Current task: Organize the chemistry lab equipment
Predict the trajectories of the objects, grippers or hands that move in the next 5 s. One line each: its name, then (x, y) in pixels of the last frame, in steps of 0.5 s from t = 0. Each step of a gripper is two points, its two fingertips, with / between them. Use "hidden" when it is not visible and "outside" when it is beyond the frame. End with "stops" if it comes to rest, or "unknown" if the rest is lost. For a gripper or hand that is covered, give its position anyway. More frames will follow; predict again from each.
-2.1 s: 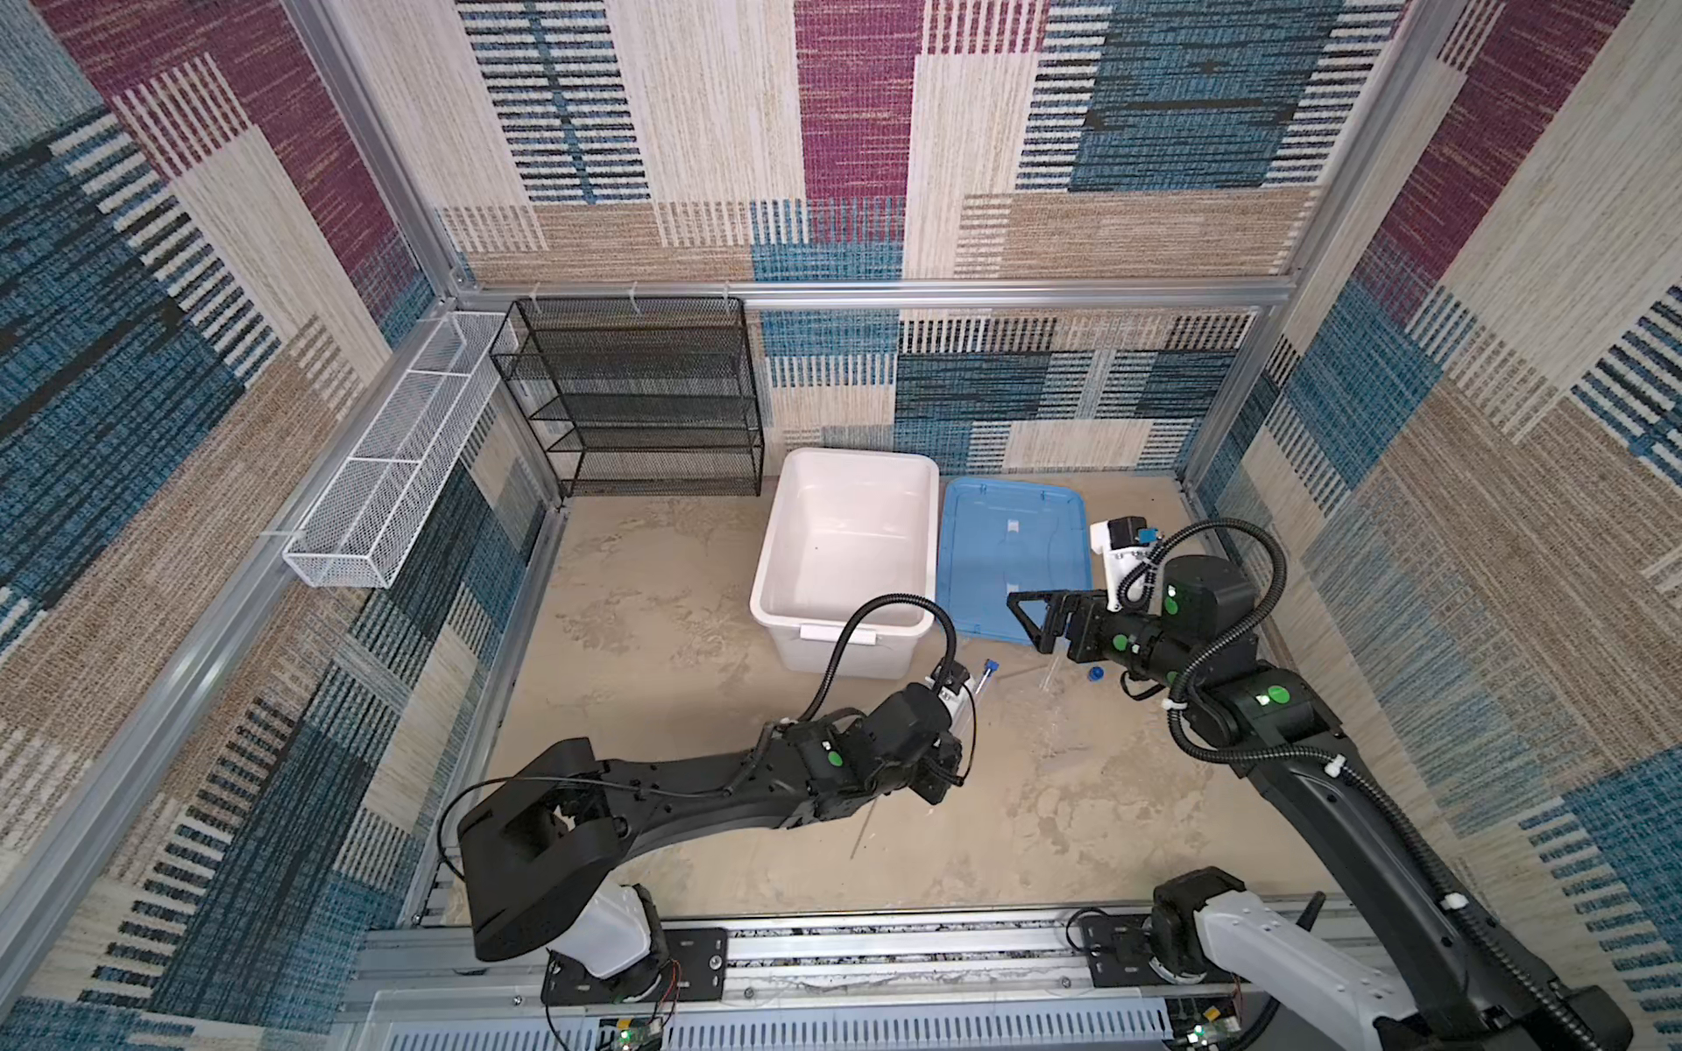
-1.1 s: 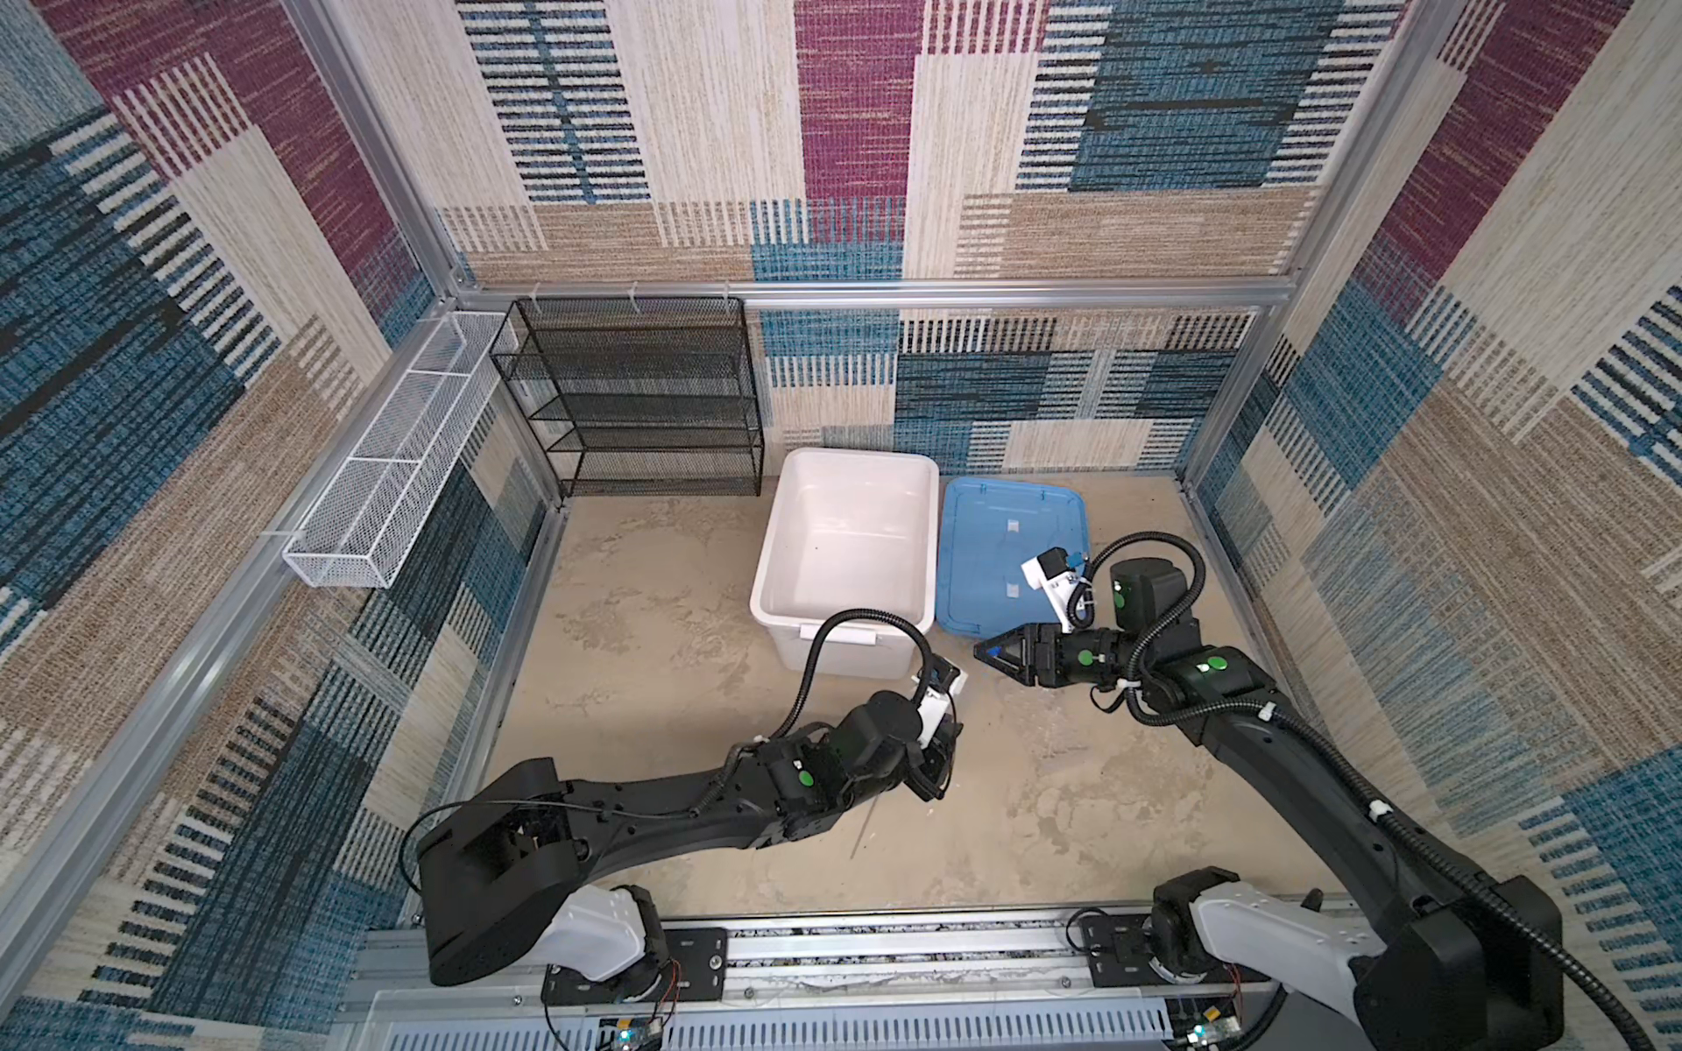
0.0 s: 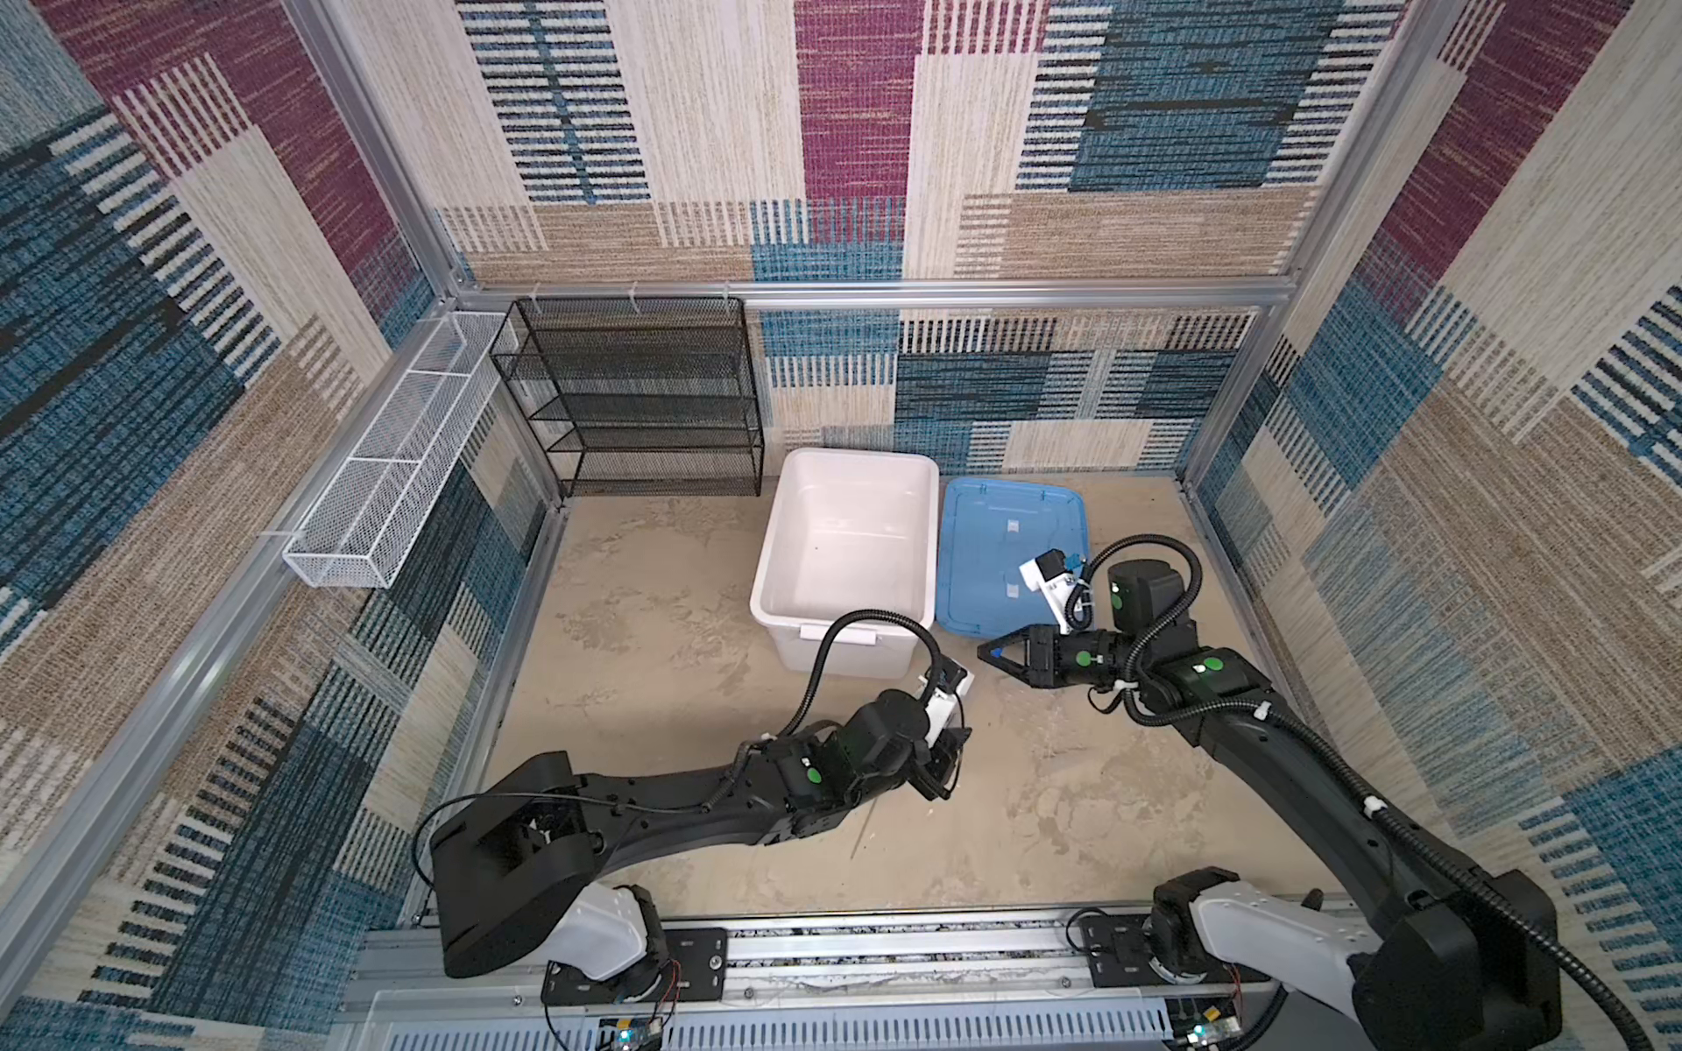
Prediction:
blue-capped test tube: (970, 686) (1011, 678) (1076, 691) (1106, 703) (1115, 708) (1108, 712) (1103, 711) (1097, 708) (1091, 704) (1083, 704) (1071, 698)
robot's left gripper: (950, 717)/(968, 732) (943, 691)/(1003, 736) (955, 686)/(1016, 730) (948, 687)/(1010, 730) (945, 686)/(1007, 730) (939, 688)/(1001, 731) stops
robot's right gripper: (979, 652)/(984, 652) (1015, 636)/(1024, 635) (1087, 651)/(1098, 653) (1116, 660)/(1128, 664) (1127, 664)/(1140, 669) (1126, 661)/(1138, 666) (1121, 662)/(1134, 666) (1114, 657)/(1126, 661) (1110, 660)/(1122, 663) (1108, 670)/(1121, 674) (1091, 663)/(1128, 673)

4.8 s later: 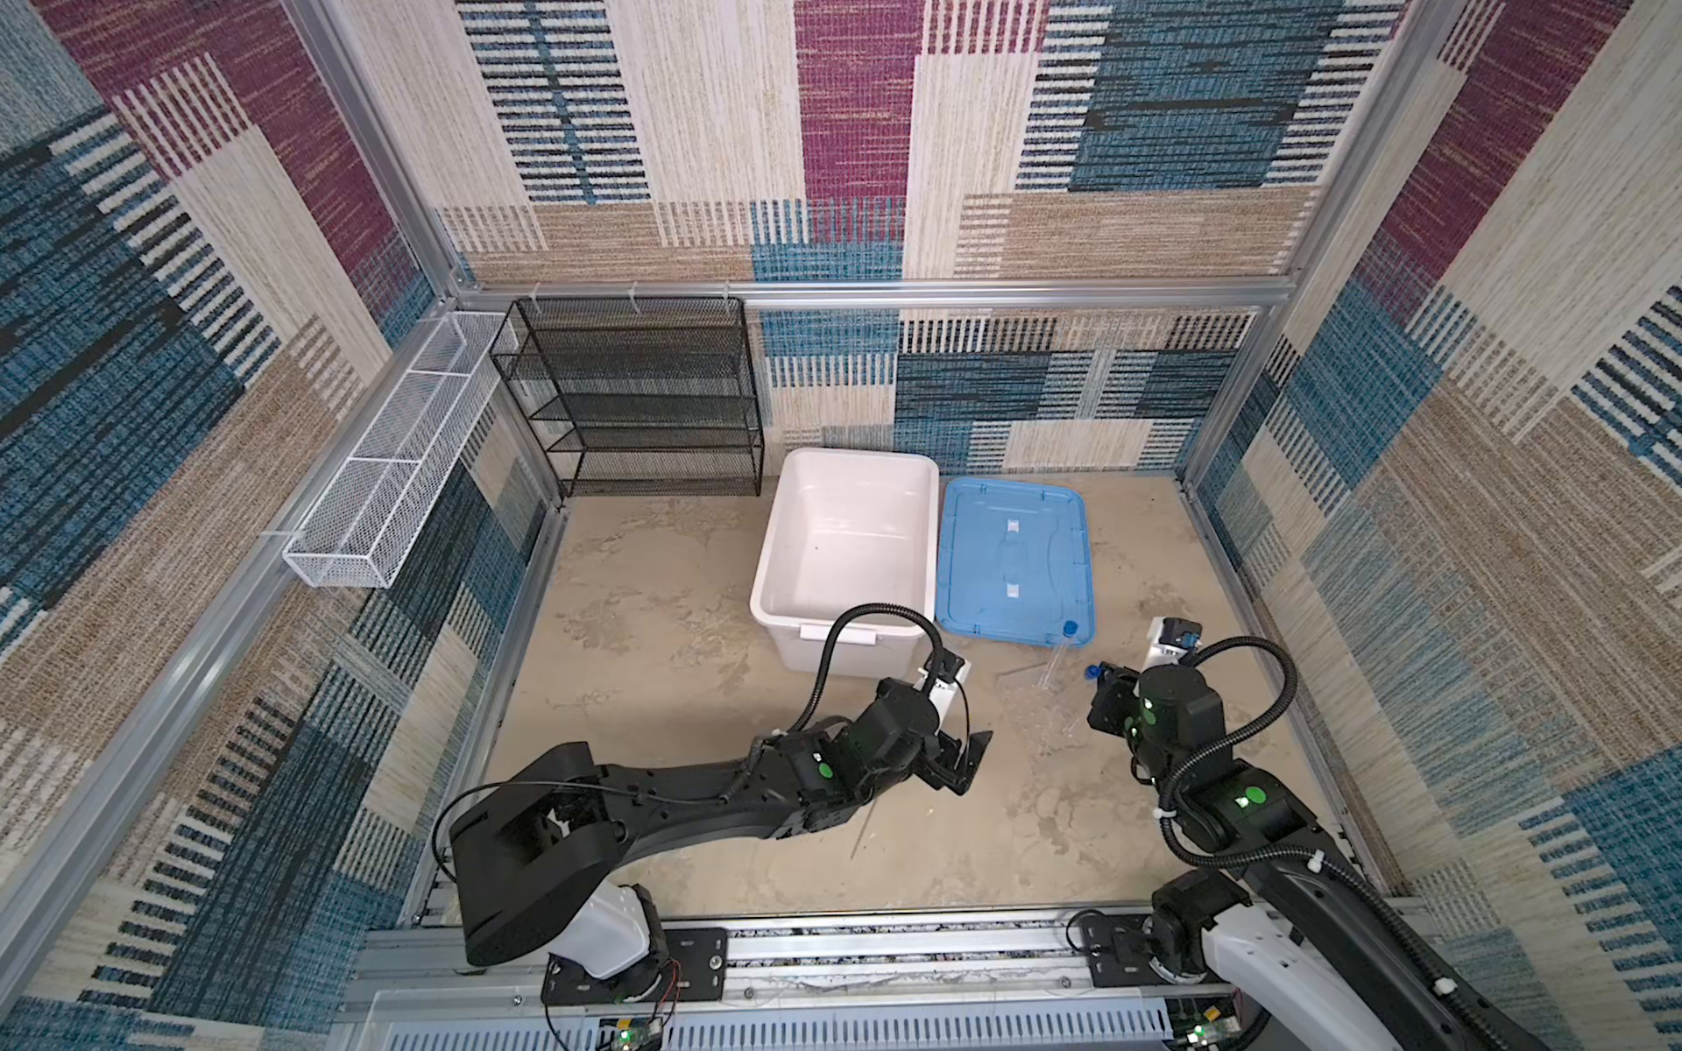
white plastic bin: (846, 557) (846, 557) (846, 557) (846, 557) (846, 557) (846, 557) (849, 559) (845, 565) (823, 571) (785, 577) (776, 576)
robot's left gripper: (927, 693)/(989, 735) (928, 692)/(989, 734) (917, 652)/(983, 691) (760, 521)/(830, 525) (758, 531)/(803, 528) (767, 538)/(791, 538) (774, 537)/(790, 537) (761, 543)/(768, 543) (729, 559)/(736, 557) (696, 600)/(702, 596) (687, 614)/(729, 580)
robot's right gripper: (1101, 667)/(1122, 673) (1092, 645)/(1141, 660) (1072, 597)/(1145, 612) (1002, 518)/(1067, 520) (970, 519)/(1031, 520) (966, 514)/(1030, 512) (984, 557)/(1049, 551) (981, 572)/(1042, 561) (977, 569)/(1037, 558) (963, 575)/(1021, 564) (960, 578)/(1015, 566)

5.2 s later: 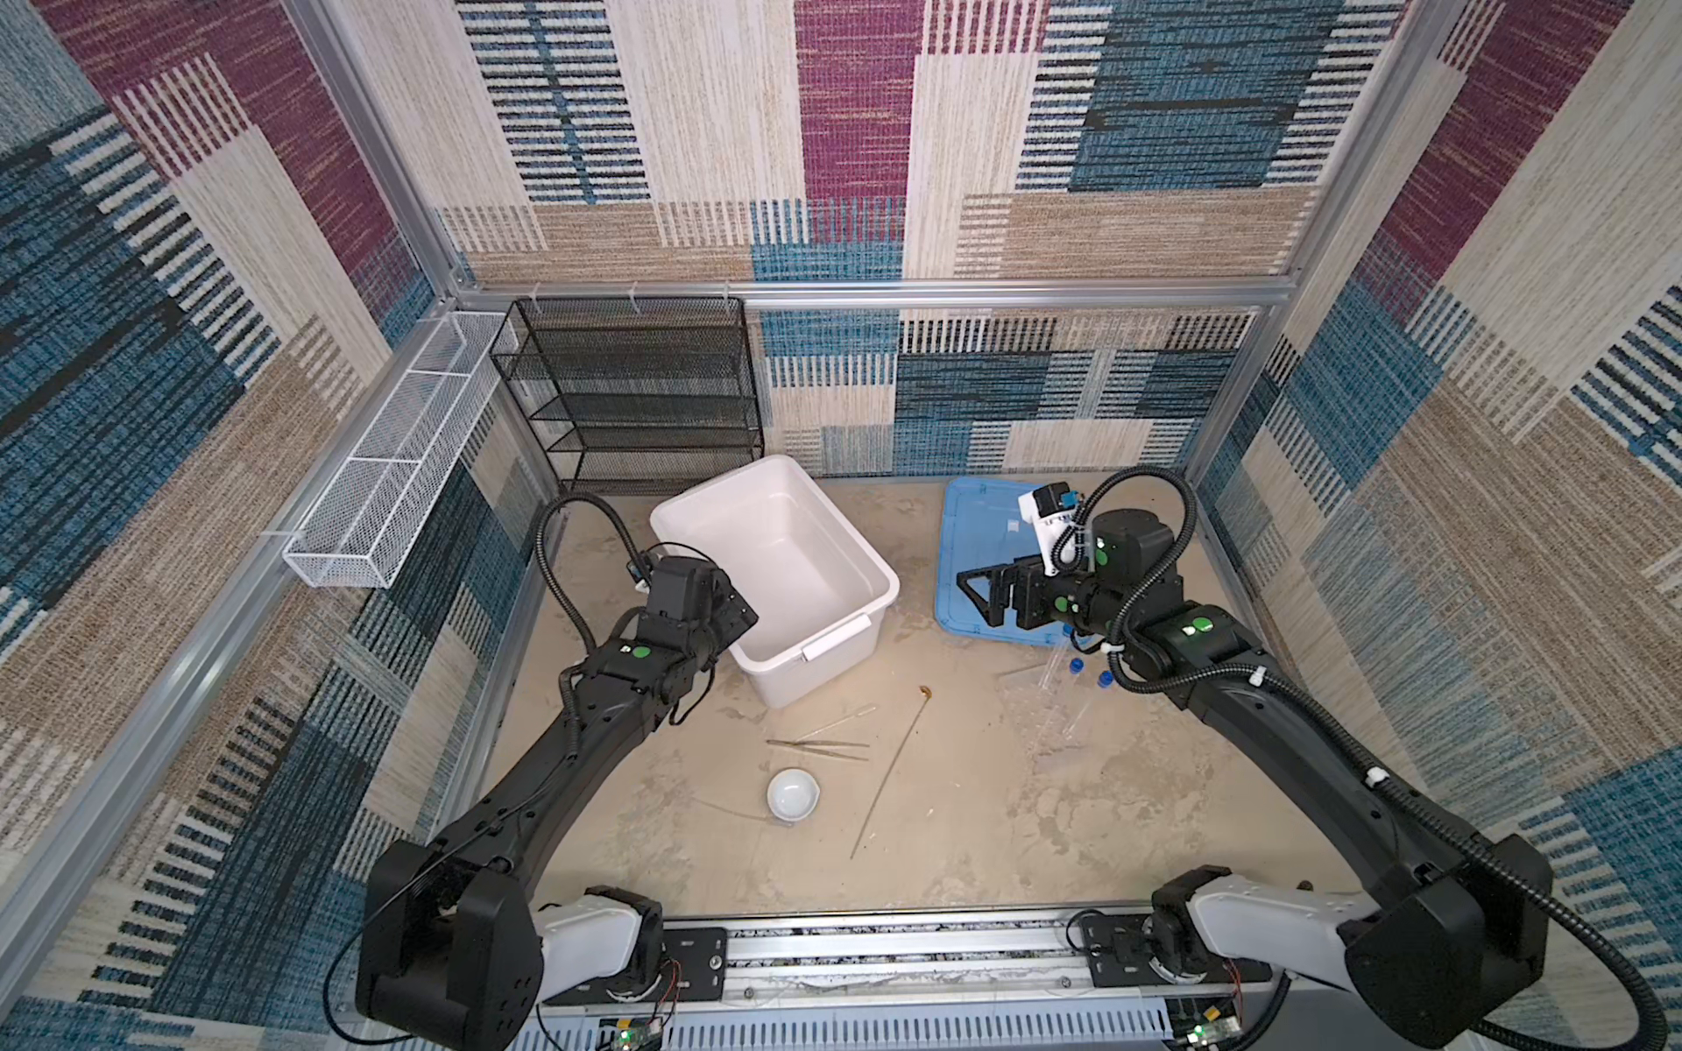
white plastic bin: (775, 575) (786, 573) (810, 554) (815, 554) (815, 554) (819, 553) (829, 550) (828, 557) (812, 570) stops
robot's left gripper: (699, 632)/(740, 597) (753, 648)/(794, 617) (817, 632)/(861, 604) (736, 564)/(791, 550) (690, 478)/(745, 478) (701, 495)/(738, 498) (710, 522)/(727, 524) (696, 555)/(705, 555) (679, 580)/(689, 579) (676, 607)/(690, 602) (685, 601)/(711, 593)

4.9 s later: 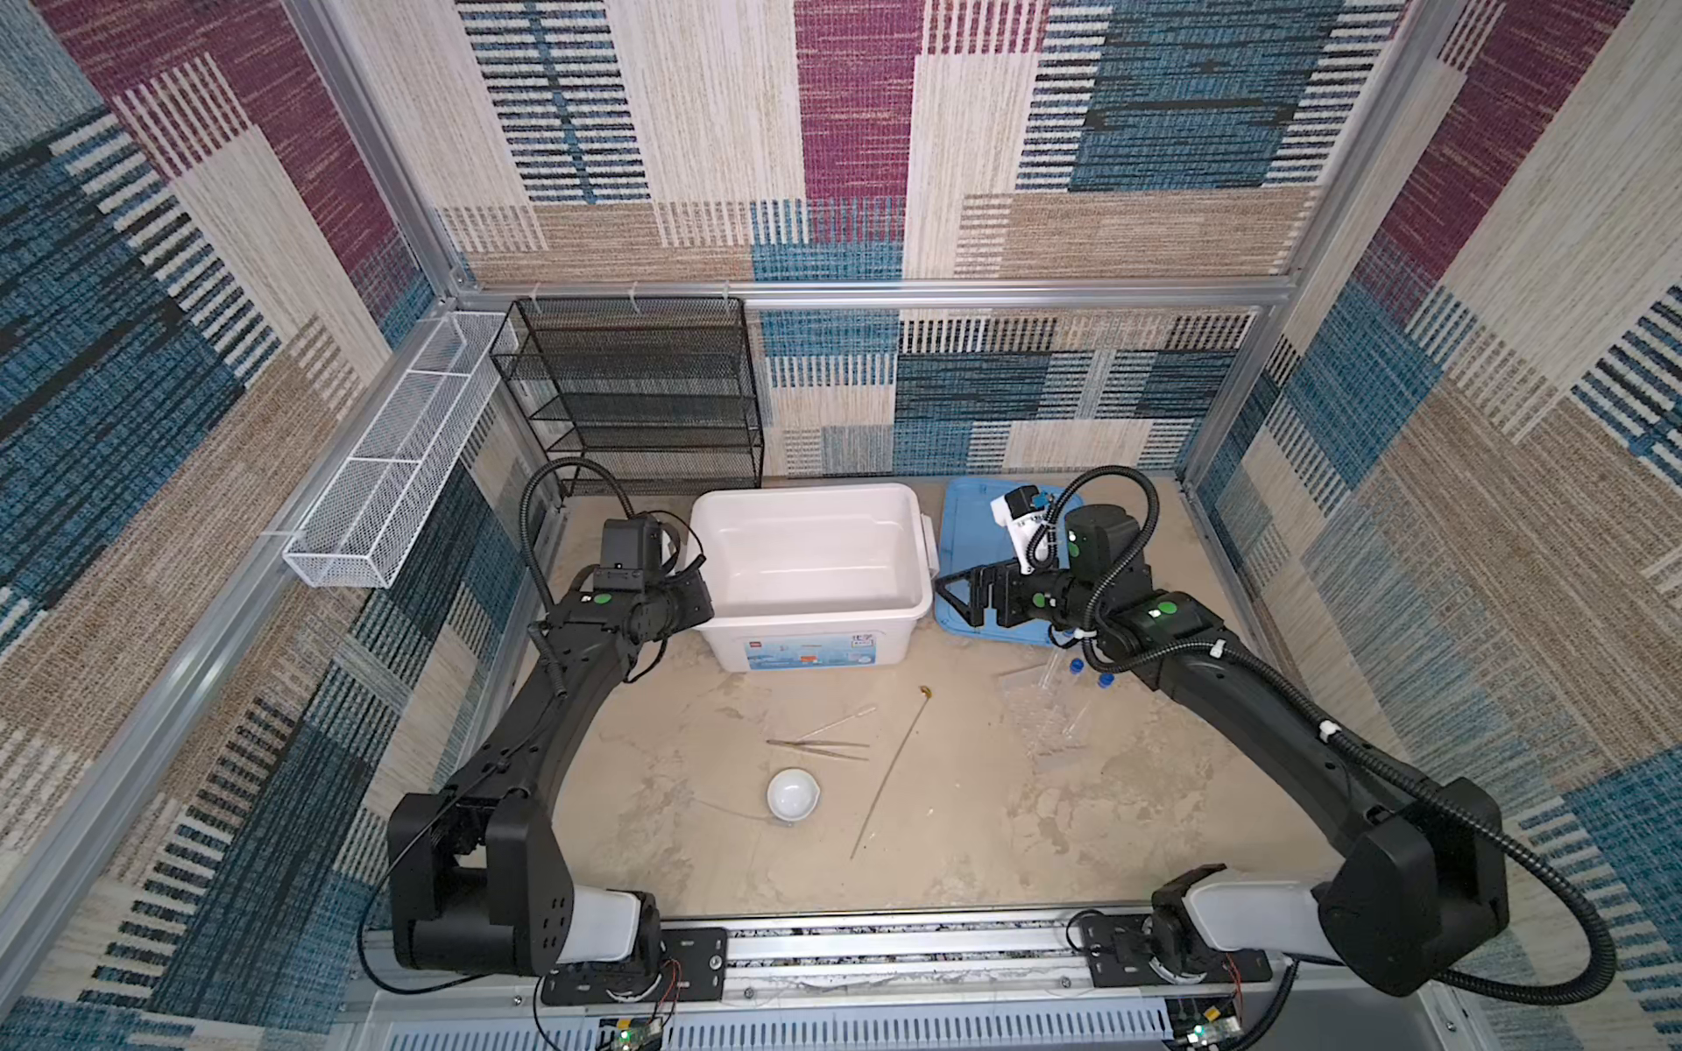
robot's left gripper: (686, 604)/(707, 596) (661, 591)/(726, 571) (688, 580)/(754, 611) (793, 722)/(800, 802) (796, 749)/(794, 822) (804, 757)/(802, 825) (805, 763)/(804, 823) (802, 771)/(800, 828) (803, 769)/(801, 819) (805, 771)/(804, 819) (808, 741)/(811, 791)
robot's right gripper: (936, 585)/(985, 572) (938, 584)/(986, 569) (937, 621)/(976, 580) (929, 664)/(962, 609) (910, 712)/(937, 653) (910, 705)/(941, 647) stops

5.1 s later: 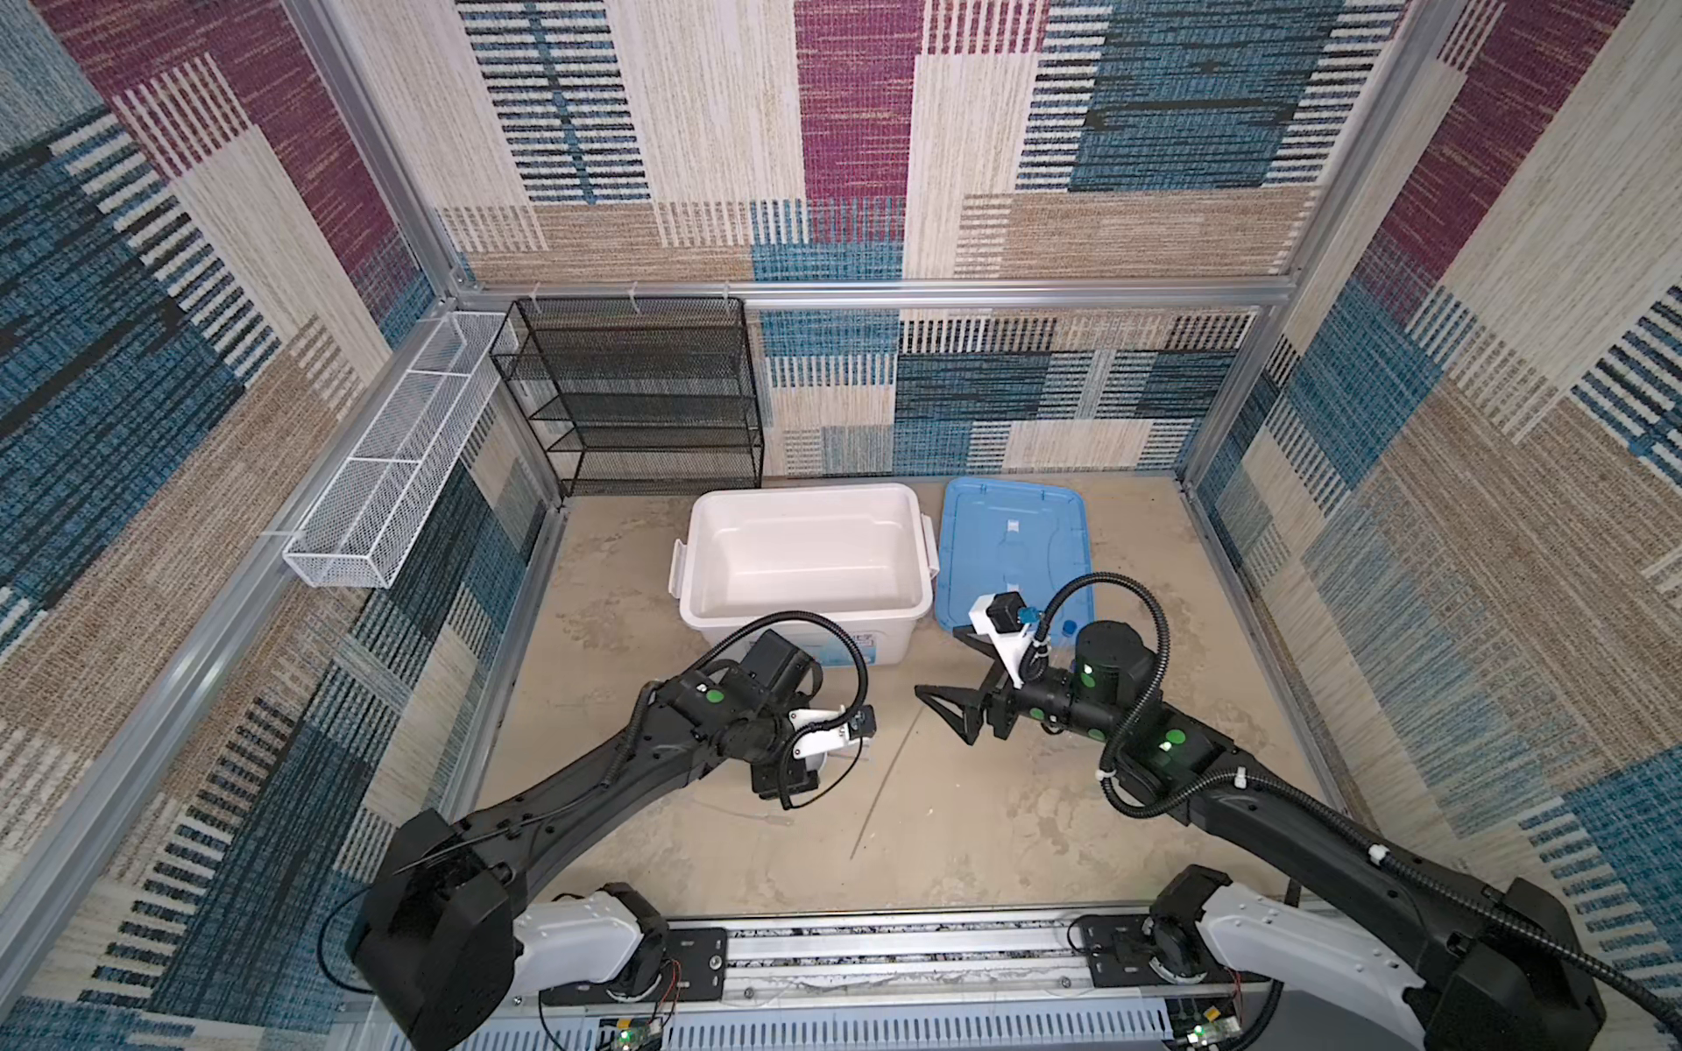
robot's left gripper: (808, 732)/(814, 782) (783, 613)/(813, 656) (746, 554)/(791, 566) (736, 576)/(780, 581) (739, 614)/(781, 618) (743, 636)/(783, 640) (742, 633)/(790, 638) (737, 611)/(797, 616) (739, 574)/(802, 577) (749, 536)/(815, 548) (815, 625)/(870, 658)
robot's right gripper: (916, 690)/(952, 634) (907, 635)/(946, 581) (845, 575)/(883, 529) (817, 565)/(856, 523) (822, 576)/(862, 533) (819, 580)/(857, 538) (818, 583)/(857, 540) (821, 578)/(860, 534) (830, 568)/(872, 522) (862, 552)/(909, 501) (938, 638)/(987, 595)

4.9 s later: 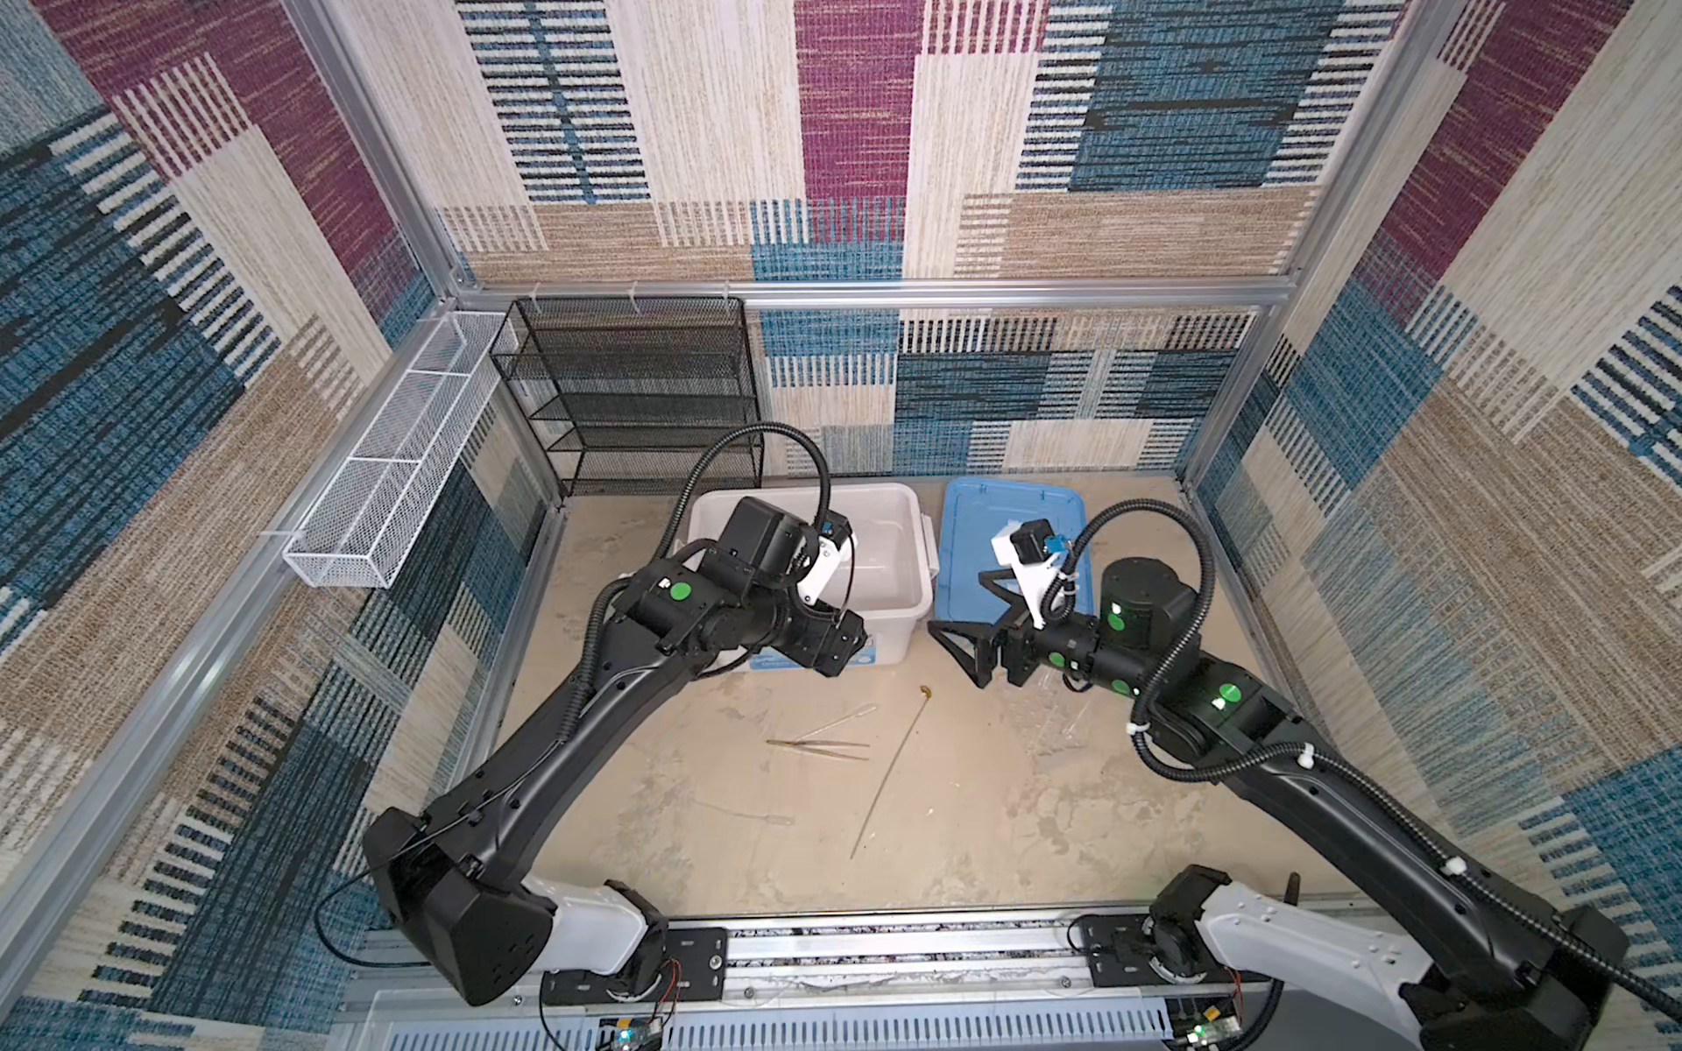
long thin metal spoon: (888, 770) (888, 770) (888, 770) (888, 770) (886, 762) (888, 751) (851, 686) (816, 613) (812, 584) (808, 575) (802, 596)
robot's left gripper: (807, 609)/(863, 640) (870, 705)/(907, 733) (894, 738)/(915, 755) (898, 749)/(908, 757) (901, 748)/(902, 749) (913, 727)/(914, 728) (882, 654)/(883, 655) (824, 587)/(825, 588) (827, 546)/(827, 547) (831, 574)/(831, 575) (828, 605)/(828, 606)
robot's right gripper: (929, 625)/(978, 579) (953, 691)/(1004, 661) (969, 701)/(1024, 680) (976, 703)/(1030, 685) (982, 701)/(1038, 684) (993, 694)/(1048, 676) (971, 660)/(1020, 625) (944, 578)/(988, 531) (920, 550)/(962, 505) (899, 547)/(941, 508) (890, 560)/(930, 523)

